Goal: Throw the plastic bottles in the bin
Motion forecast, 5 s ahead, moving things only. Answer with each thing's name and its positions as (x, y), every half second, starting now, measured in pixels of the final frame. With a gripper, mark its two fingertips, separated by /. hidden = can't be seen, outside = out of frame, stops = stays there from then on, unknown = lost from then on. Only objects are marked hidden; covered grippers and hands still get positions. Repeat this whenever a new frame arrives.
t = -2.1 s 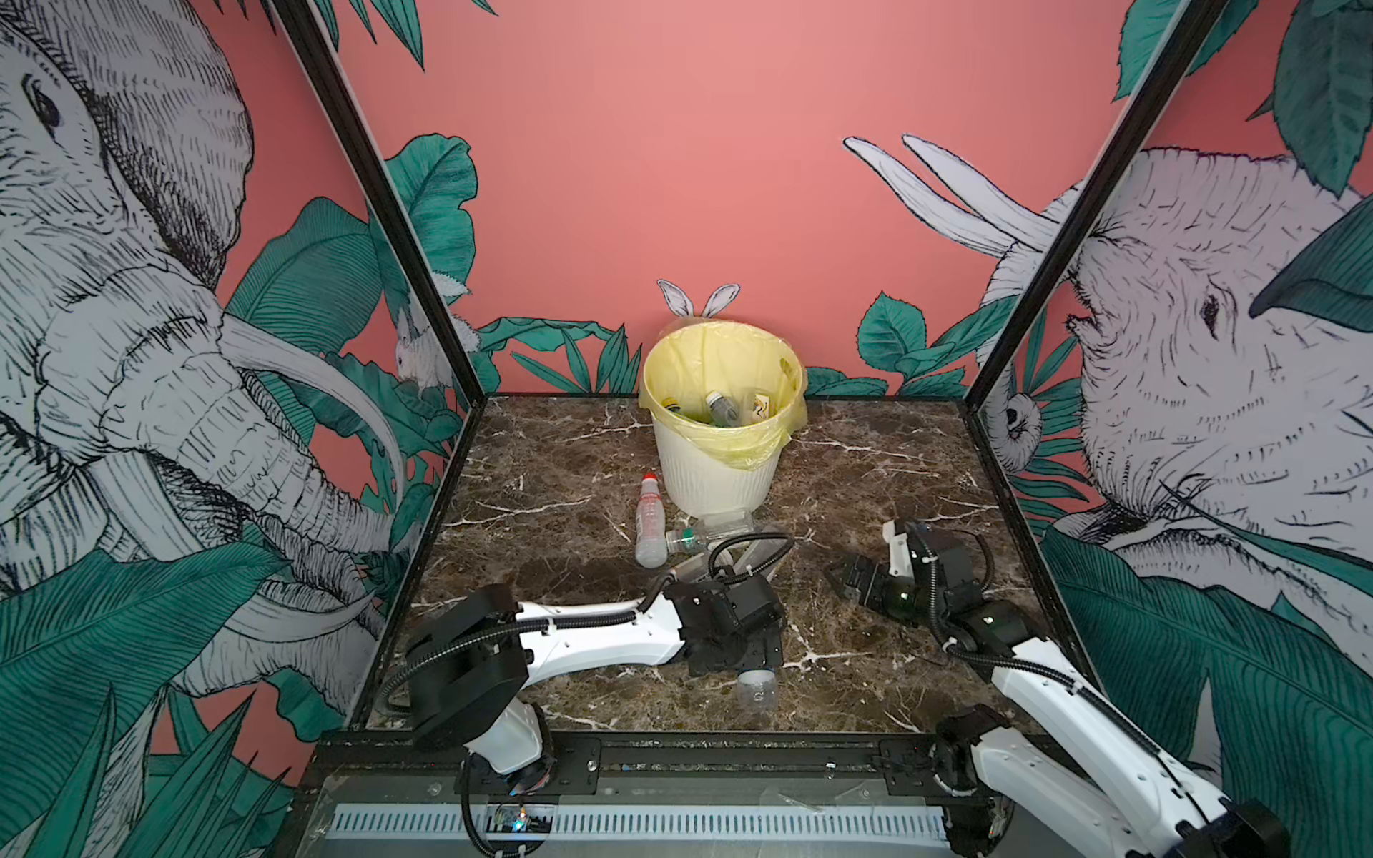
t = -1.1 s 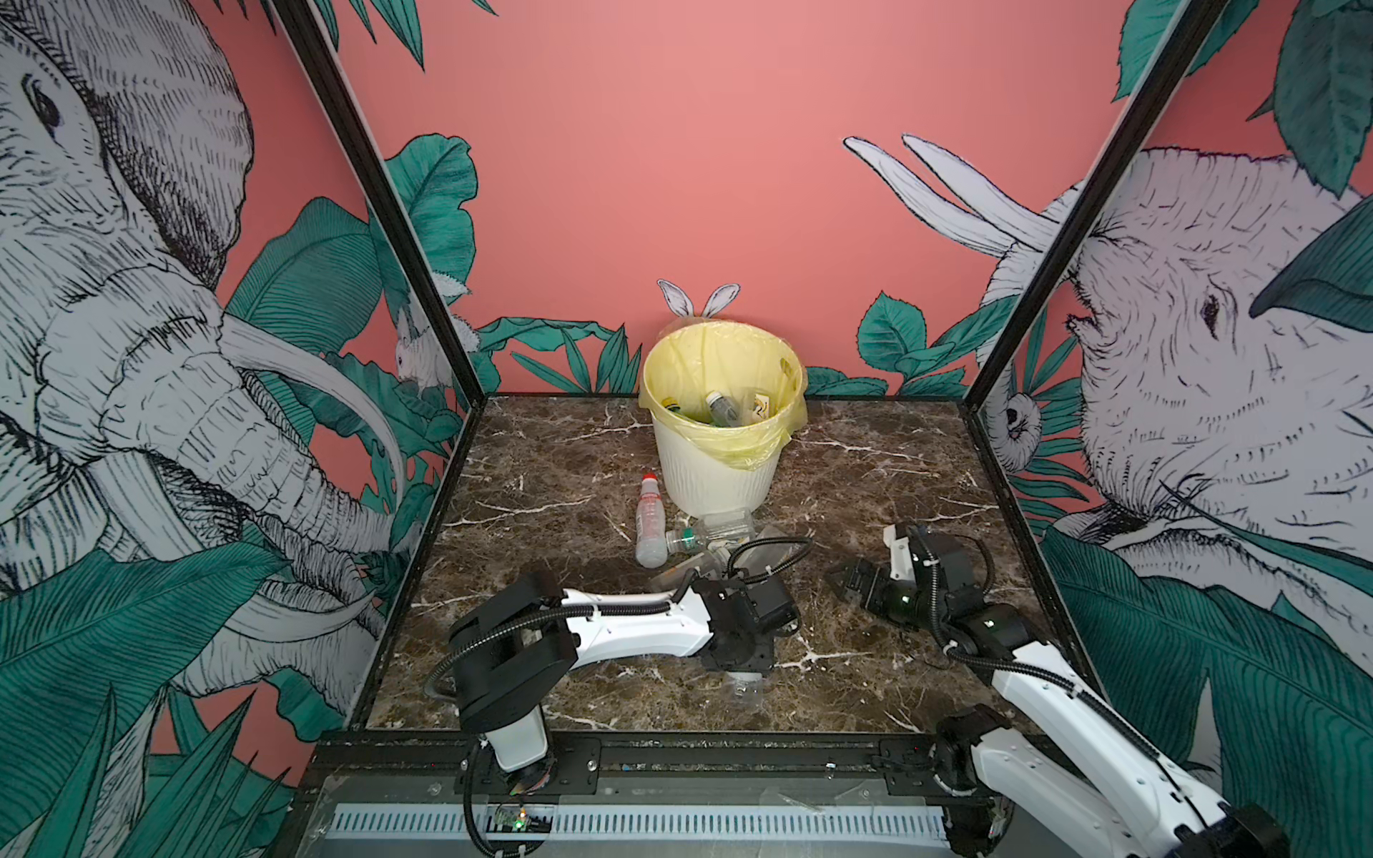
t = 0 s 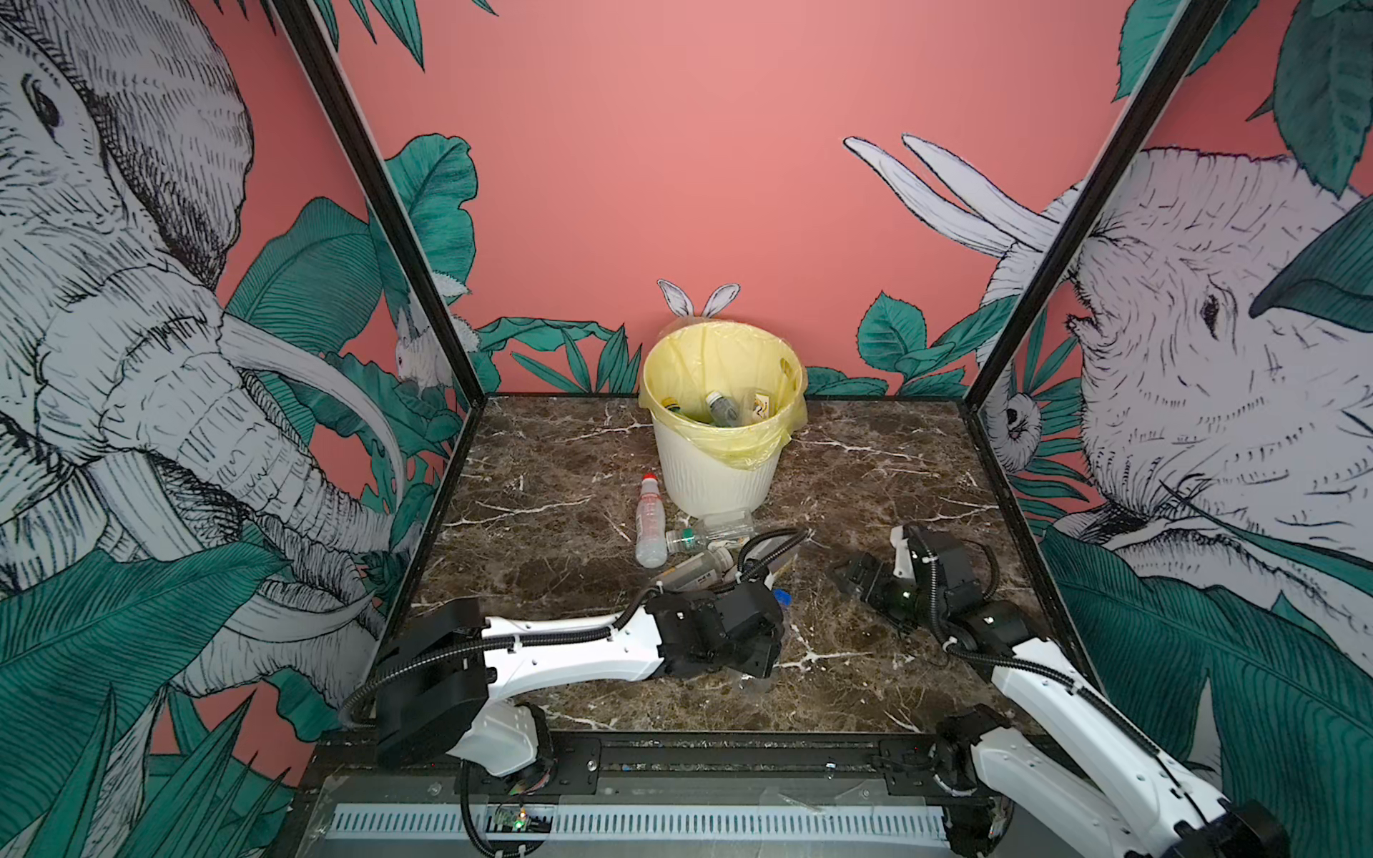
clear bottle with blue cap: (764, 637) (746, 615) (712, 581) (667, 555) (628, 529) (634, 483) (695, 350) (697, 376) (699, 403) stops
robot's left gripper: (751, 640)/(778, 648) (737, 625)/(764, 634) (703, 588)/(730, 592) (661, 565)/(687, 563) (633, 545)/(653, 538) (627, 511)/(643, 500) (678, 358)/(711, 331) (657, 360)/(696, 340) (637, 433)/(679, 425) (593, 497)/(642, 490) (585, 545)/(635, 533)

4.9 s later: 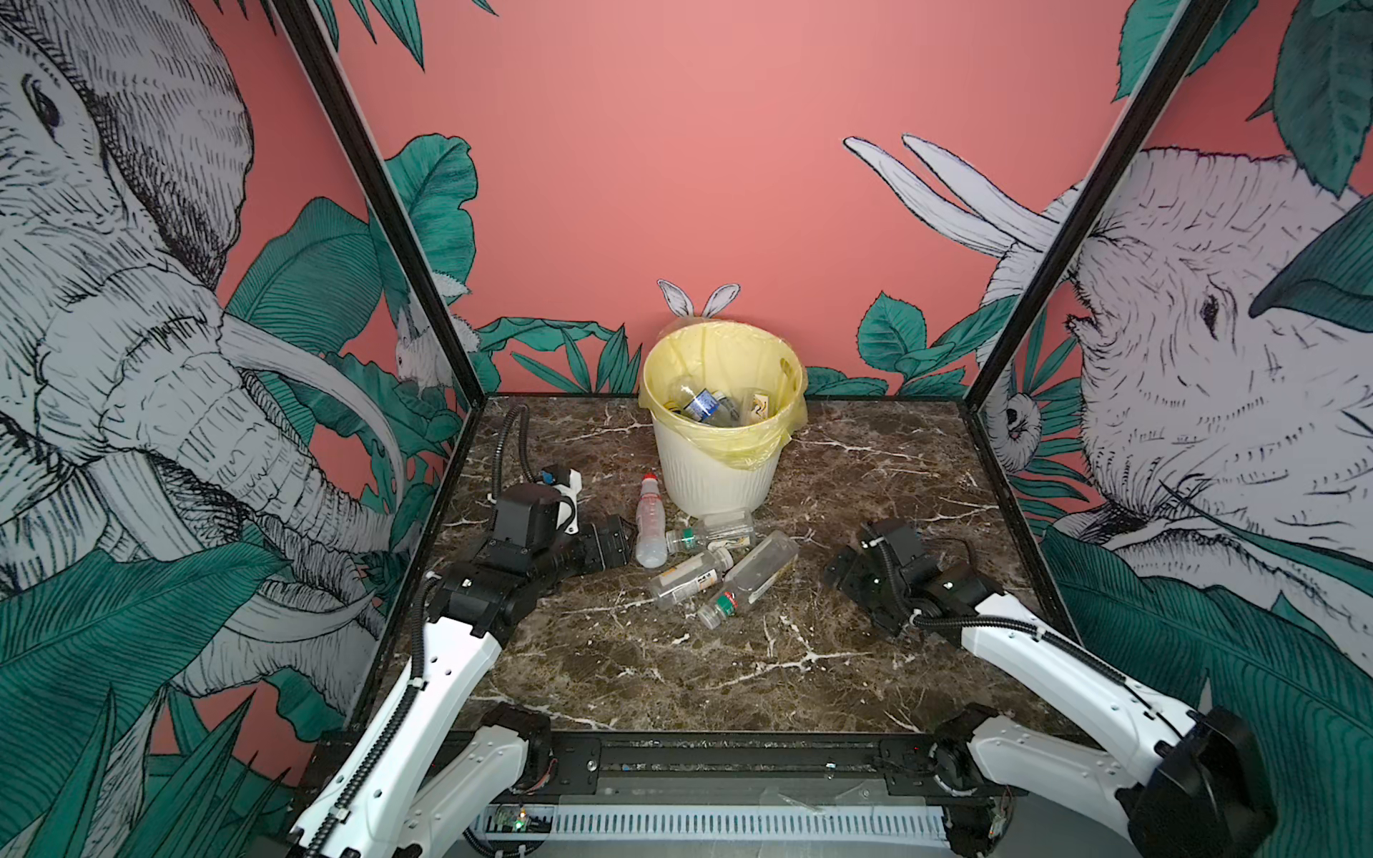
clear bottle with red and green label: (747, 579) (747, 579) (747, 579) (747, 579) (747, 579) (748, 581) (765, 592) (792, 595) (805, 581) (806, 555) (803, 520)
robot's left gripper: (586, 541)/(636, 529) (584, 562)/(634, 549) (582, 577)/(632, 563) (578, 584)/(628, 568) (576, 592)/(626, 575) (574, 594)/(624, 577) stops
robot's right gripper: (823, 570)/(864, 605) (797, 567)/(837, 601) (767, 550)/(804, 582) (757, 550)/(791, 581) (747, 554)/(780, 584) (744, 559)/(776, 588) (757, 566)/(778, 587) (798, 579)/(817, 598) (805, 561)/(823, 578) (798, 530)/(815, 544) (793, 498)/(809, 510)

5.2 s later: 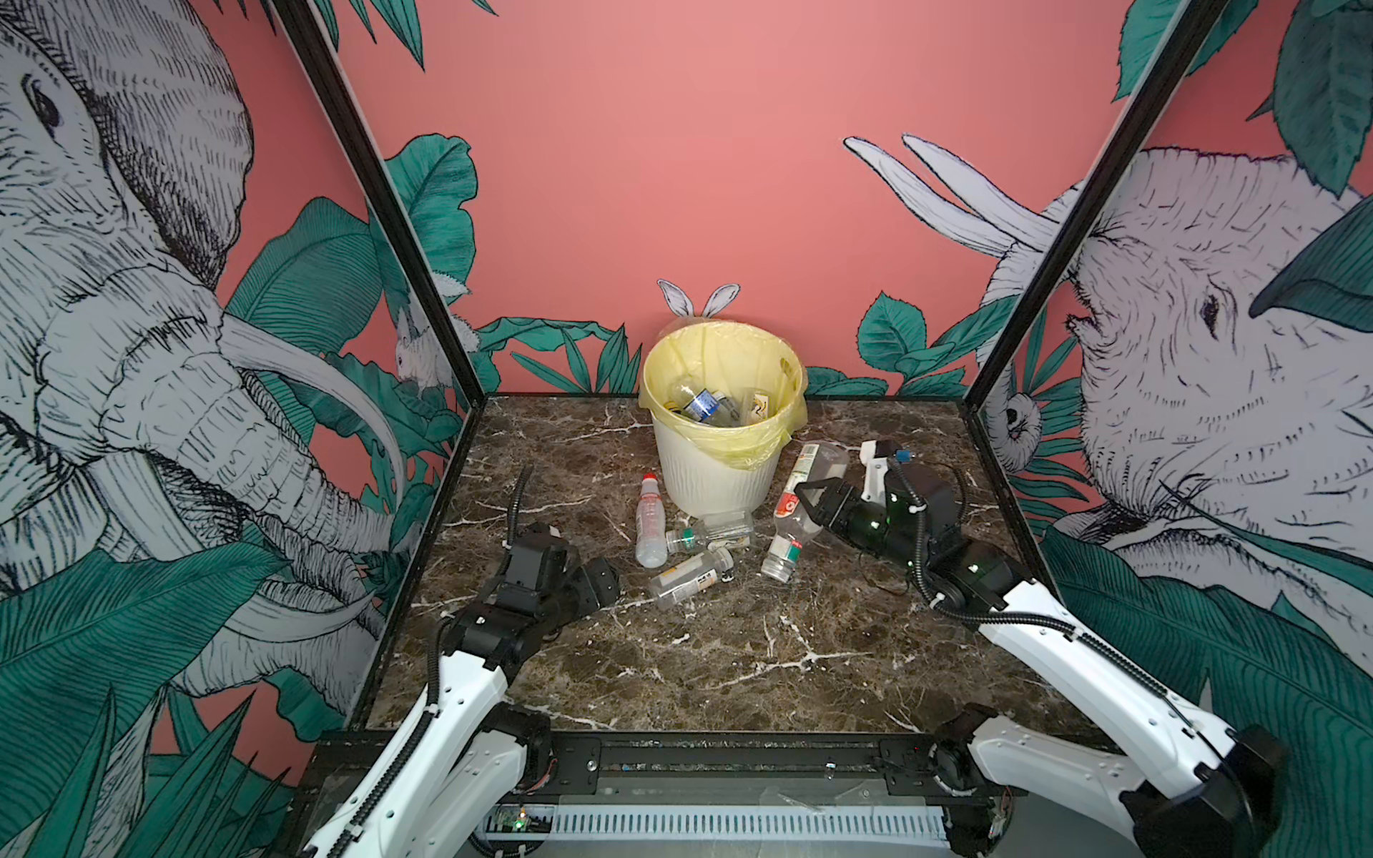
clear bottle with red and green label: (802, 506) (813, 502) (765, 430) (734, 394) (732, 405) stops
robot's left gripper: (567, 599)/(615, 574) (566, 600)/(614, 575) (568, 600)/(615, 575) (569, 595)/(616, 571) (578, 597)/(623, 573) (590, 594)/(635, 573) (604, 588)/(650, 575) (624, 577)/(671, 576) (640, 575)/(685, 579) (658, 572)/(702, 583) (666, 571)/(709, 585)
robot's right gripper: (797, 489)/(813, 502) (808, 484)/(824, 496) (740, 311)/(776, 340) (795, 387)/(835, 402) (815, 479)/(859, 490) (814, 512)/(856, 527) (808, 520)/(850, 537) stops

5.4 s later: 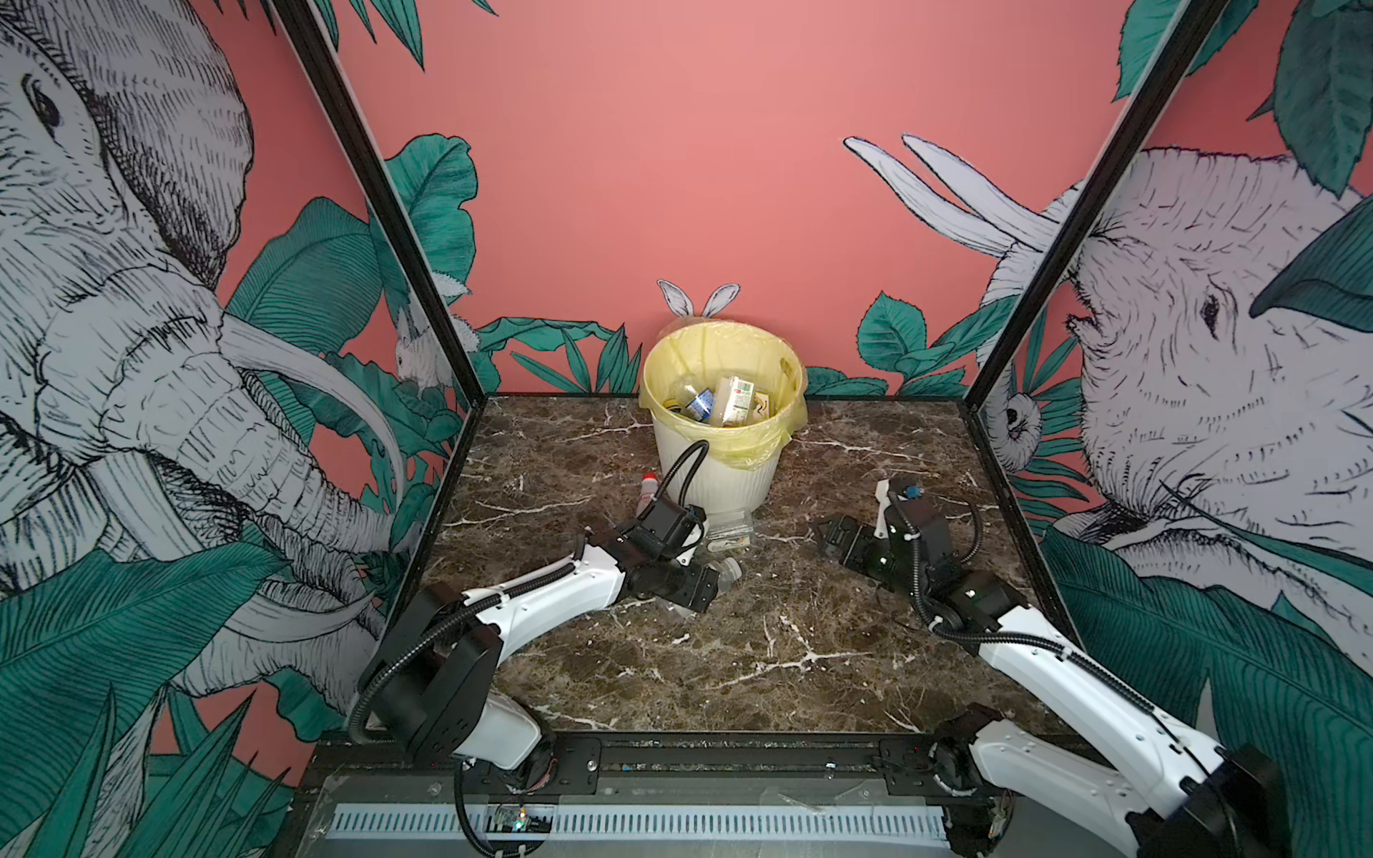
clear bottle with white and yellow label: (701, 588) (713, 608) (710, 609) (707, 597) (700, 583) (679, 558) (654, 529) (664, 491) (715, 425) stops
robot's left gripper: (675, 578)/(716, 594) (688, 593)/(727, 611) (698, 615)/(727, 629) (699, 611)/(725, 622) (689, 584)/(718, 593) (672, 563)/(700, 566) (653, 551)/(678, 548) (650, 490)/(672, 482) (685, 357)/(733, 346) (602, 385)/(655, 375) (592, 503)/(643, 492)
robot's right gripper: (816, 523)/(856, 543) (818, 529)/(858, 549) (818, 529)/(858, 550) (821, 532)/(860, 554) (821, 533)/(859, 556) (820, 535)/(858, 558) (816, 535)/(853, 558) (817, 534)/(853, 557) (821, 529)/(856, 553) (818, 534)/(855, 558) (805, 546)/(836, 580)

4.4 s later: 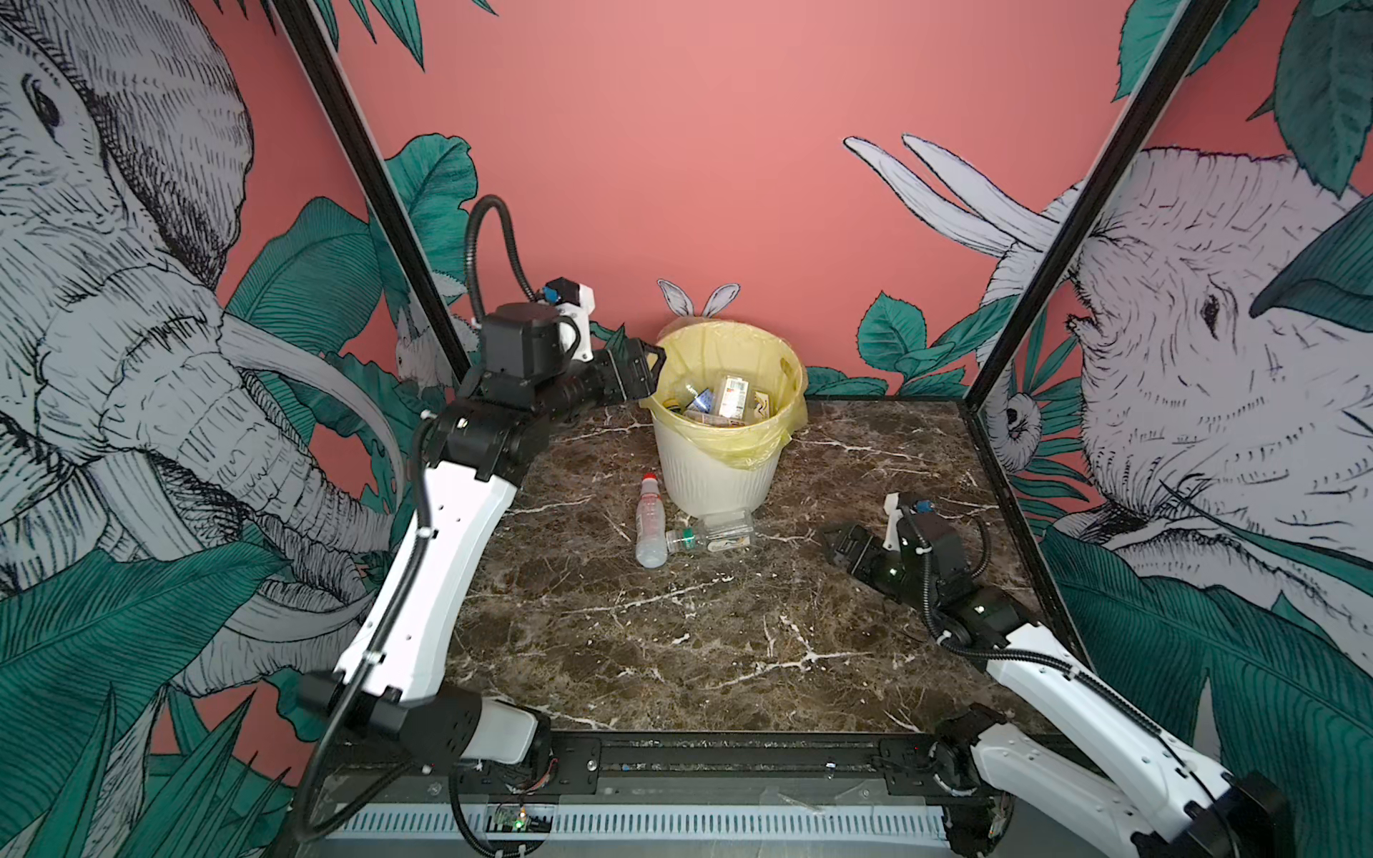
clear bottle with green neck band: (712, 532) (712, 532) (712, 532) (712, 532) (712, 532) (712, 532) (712, 532) (708, 532) (706, 534) (726, 542) (747, 550)
robot's left gripper: (613, 367)/(666, 355) (595, 488)/(646, 477) (582, 546)/(633, 532) (584, 572)/(632, 555) (580, 584)/(629, 567) (580, 586)/(629, 569) (579, 589)/(628, 571) stops
robot's right gripper: (822, 533)/(858, 556) (810, 542)/(842, 575) (779, 545)/(811, 579) (762, 541)/(794, 574) (741, 531)/(770, 565) (725, 525)/(751, 561) (720, 521)/(739, 555) (721, 514)/(735, 545) (722, 515)/(732, 539) (738, 526)/(747, 548) (762, 532)/(774, 554)

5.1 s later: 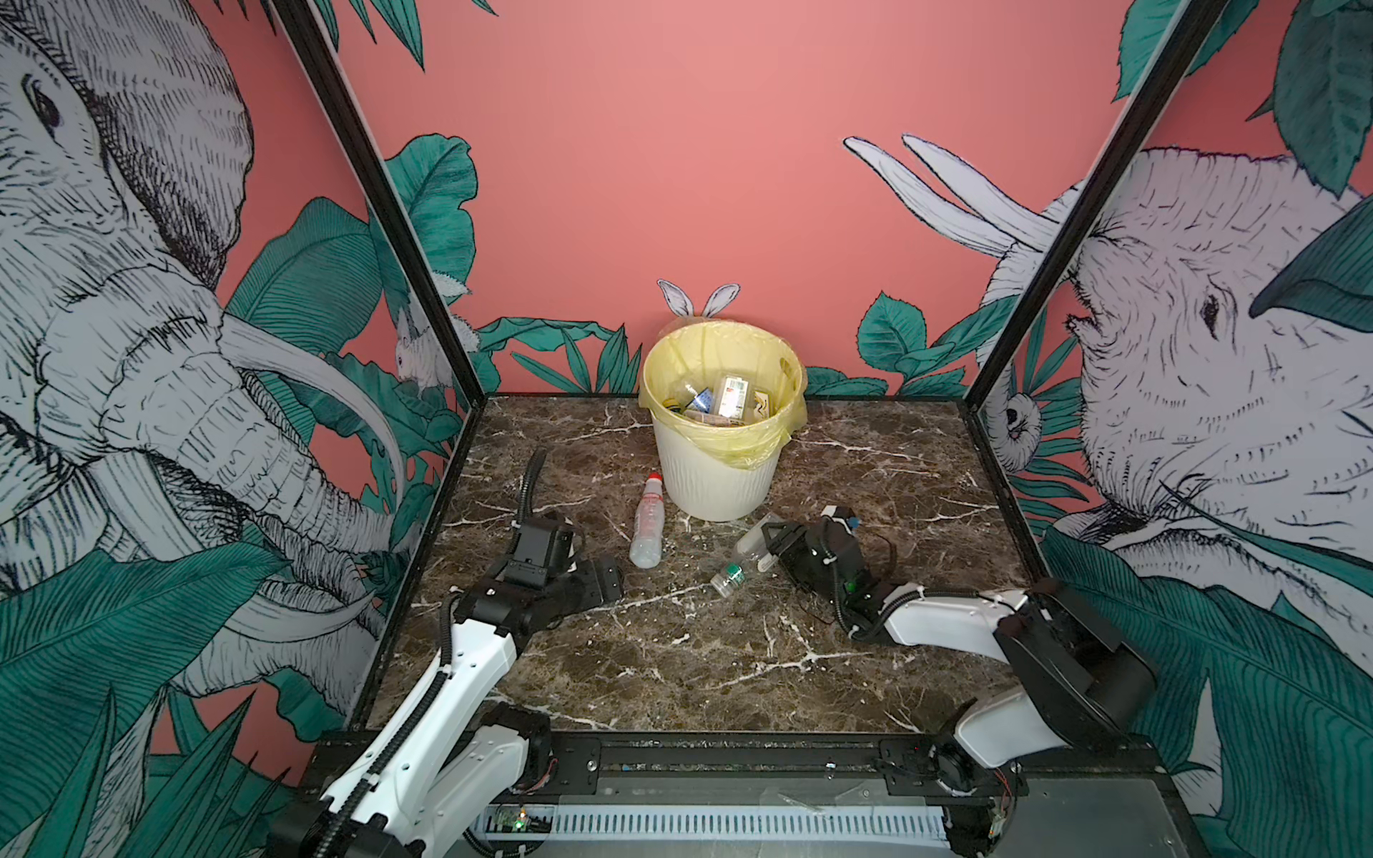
clear bottle with green neck band: (751, 551) (755, 551) (760, 551) (770, 537) (785, 512) (780, 478) (746, 431) (713, 383) (706, 373) stops
robot's left gripper: (570, 594)/(621, 575) (572, 592)/(621, 573) (575, 591)/(624, 572) (579, 584)/(628, 566) (584, 585)/(632, 566) (584, 588)/(631, 569) (585, 588)/(632, 569) (588, 589)/(634, 569) (589, 585)/(636, 567) (592, 584)/(639, 567) (598, 569)/(644, 552)
robot's right gripper: (764, 529)/(777, 549) (775, 539)/(789, 555) (765, 536)/(778, 549) (792, 511)/(808, 519) (814, 513)/(831, 519) (783, 380)/(800, 388) (719, 328)/(759, 347) (820, 373)/(863, 385) (811, 475)/(856, 489) (810, 513)/(852, 531) (807, 524)/(848, 542)

